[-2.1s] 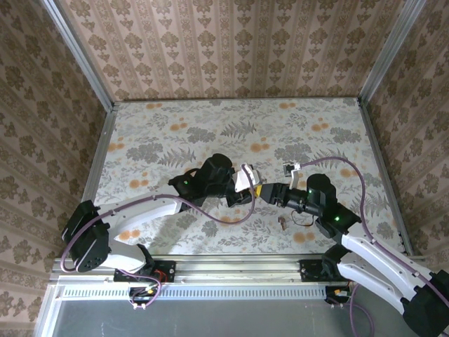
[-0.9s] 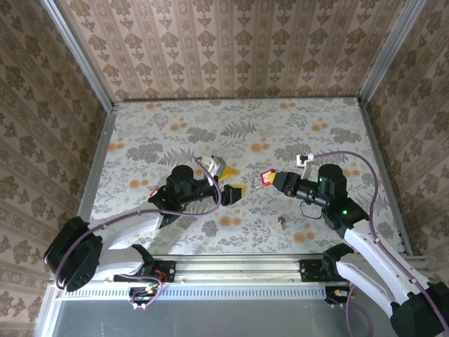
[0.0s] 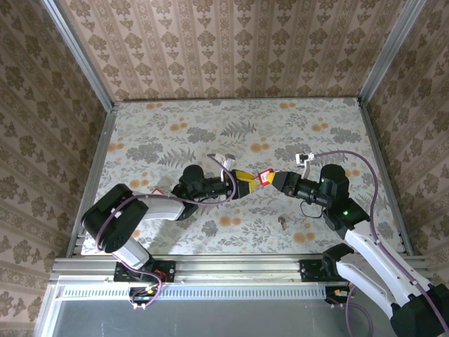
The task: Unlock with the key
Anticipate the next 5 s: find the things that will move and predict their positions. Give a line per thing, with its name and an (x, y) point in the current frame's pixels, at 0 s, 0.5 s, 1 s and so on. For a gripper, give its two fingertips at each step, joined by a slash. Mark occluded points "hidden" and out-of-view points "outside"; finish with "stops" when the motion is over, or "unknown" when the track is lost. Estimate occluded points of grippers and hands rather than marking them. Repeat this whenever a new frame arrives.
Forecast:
red padlock: (269, 176) (268, 178) (268, 180) (269, 181) (275, 176) (276, 170) (268, 171) hidden hidden hidden hidden
small metal keys on ring: (256, 181) (256, 183) (256, 184) (256, 185) (265, 178) hidden hidden hidden hidden hidden hidden
robot's left gripper: (254, 178)/(256, 183) (254, 182)/(255, 182) (249, 183)/(250, 185) (231, 170)/(238, 179) (211, 170)/(224, 181) (202, 172)/(217, 181) (197, 172)/(212, 180) (196, 174)/(211, 182) (195, 175)/(210, 183) (192, 176)/(207, 184) (194, 182)/(208, 184)
robot's right gripper: (268, 176)/(269, 177) (268, 177)/(270, 178) (267, 178)/(269, 179) (269, 178)/(271, 178) (273, 178)/(276, 178) (275, 173)/(279, 173) (265, 172)/(269, 171) (255, 178)/(259, 177) (235, 189)/(238, 187) (221, 206)/(224, 203) (236, 202)/(239, 199)

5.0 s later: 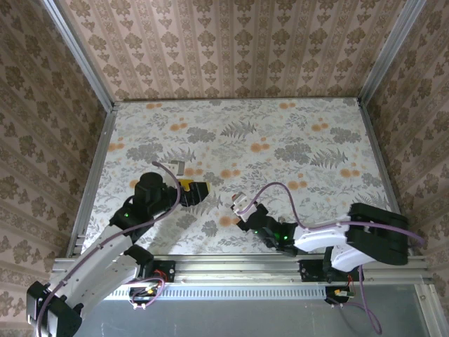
red padlock: hidden hidden (255, 180) (259, 183) (263, 185) (251, 184) (240, 184) (230, 183) (231, 184) stops
small metal keys on ring: hidden hidden (246, 180) (250, 183) (254, 185) hidden hidden hidden hidden hidden hidden
robot's left gripper: (194, 182)/(208, 184) (211, 190)/(222, 185) (232, 193)/(238, 191) (244, 185)/(248, 183) (245, 188)/(252, 185) (228, 178)/(238, 175) (190, 173)/(202, 170) (180, 182)/(192, 177) (180, 183)/(191, 178) (178, 183)/(189, 178) (177, 186)/(188, 181)
robot's right gripper: (236, 202)/(239, 200) (253, 183)/(256, 180) (254, 182)/(257, 180) (257, 185)/(261, 184) (262, 187)/(265, 186) (270, 185)/(273, 183) (250, 175)/(254, 173) (229, 186)/(231, 184) (226, 190)/(228, 187) (229, 191)/(233, 189) (231, 192)/(235, 192)

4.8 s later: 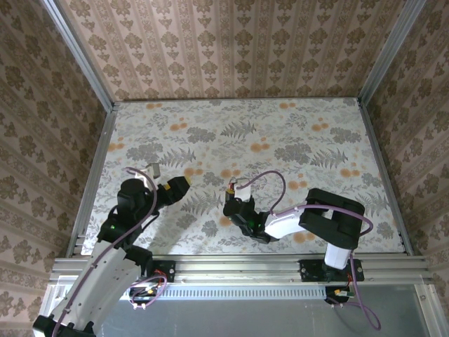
red padlock: (232, 186) (232, 188) (231, 190) (230, 193) (230, 194) (229, 195) (228, 196) stops
robot's left gripper: (177, 184)/(188, 180) (176, 187)/(187, 182) (175, 189)/(186, 183) (177, 190)/(189, 185) (211, 186)/(223, 189) (227, 184)/(237, 188) (228, 190)/(237, 193) (225, 190)/(233, 194) (221, 186)/(233, 191) (218, 193)/(231, 200) (221, 194)/(228, 198)
robot's right gripper: (231, 191)/(235, 190) (231, 194)/(234, 194) (225, 199)/(237, 203) (234, 203)/(252, 208) (268, 179)/(292, 186) (273, 189)/(297, 194) (276, 190)/(299, 196) stops

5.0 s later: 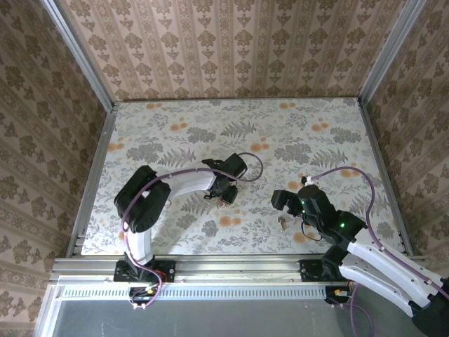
red padlock: (224, 197) hidden hidden hidden hidden hidden hidden (213, 195) stops
small metal keys on ring: (220, 206) hidden hidden hidden hidden hidden hidden (210, 208) stops
robot's left gripper: (221, 194)/(228, 198) (215, 180)/(222, 183) (215, 186)/(222, 189) (218, 187)/(225, 190) (219, 190)/(226, 193) (203, 193)/(211, 196) (205, 195)/(213, 198) (209, 196)/(220, 200) (193, 178)/(214, 183) (172, 170)/(196, 173) (173, 176)/(196, 179)
robot's right gripper: (276, 194)/(299, 199) (266, 192)/(284, 196) (239, 182)/(240, 183) (228, 177)/(229, 177) (224, 177)/(225, 177) (240, 177)/(248, 179) (258, 187)/(272, 189) (268, 192)/(284, 194) (277, 200)/(297, 203) (280, 220)/(296, 223) (274, 220)/(288, 221)

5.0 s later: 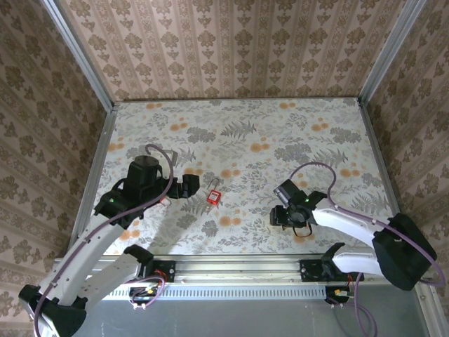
small metal keys on ring: (282, 223) (282, 223) hidden hidden hidden (262, 192) (262, 193) (262, 194) (258, 189) (254, 184) (252, 186)
robot's left gripper: (173, 176)/(196, 179) (174, 178)/(197, 181) (182, 179)/(204, 183) (218, 190)/(235, 192) (249, 194)/(255, 182) (264, 194)/(265, 178) (262, 190)/(263, 177) (261, 186)/(261, 179) (260, 182)/(260, 181) (253, 177)/(254, 177) (248, 183)/(248, 183)
robot's right gripper: (274, 220)/(287, 220) (280, 219)/(286, 219) (282, 215)/(283, 215) (275, 203)/(276, 203) (267, 190)/(267, 190) (263, 190)/(263, 190) (265, 195)/(265, 195) (265, 199)/(265, 199) (265, 199)/(265, 199) (261, 198)/(270, 200) (255, 197)/(261, 195)

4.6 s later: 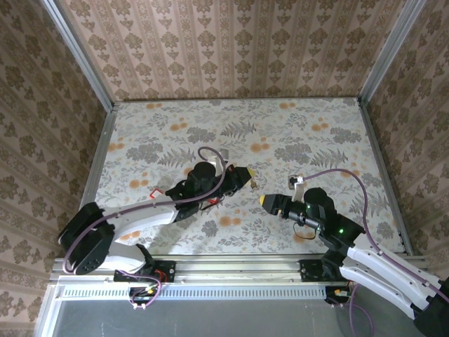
small metal keys on ring: (253, 183) (251, 187) (249, 192) (250, 194) (251, 193) (252, 192) (251, 191) (244, 188) (235, 189) (232, 194) (231, 197)
robot's left gripper: (253, 174)/(253, 174) (247, 183)/(248, 183) (249, 184)/(249, 184) (250, 184)/(251, 184) (252, 185)/(252, 185) (252, 184)/(253, 184) (251, 185)/(251, 184) (201, 180)/(217, 170) (148, 203)/(172, 193) (148, 198)/(168, 190) (152, 196)/(168, 187)
robot's right gripper: (261, 198)/(269, 199) (253, 199)/(259, 196) (247, 201)/(252, 199) (247, 200)/(251, 198) (250, 197)/(253, 196) (251, 196)/(253, 195) (252, 196)/(252, 196) (249, 192)/(250, 191) (238, 193)/(238, 193) (237, 197)/(238, 197) (236, 200)/(237, 200)

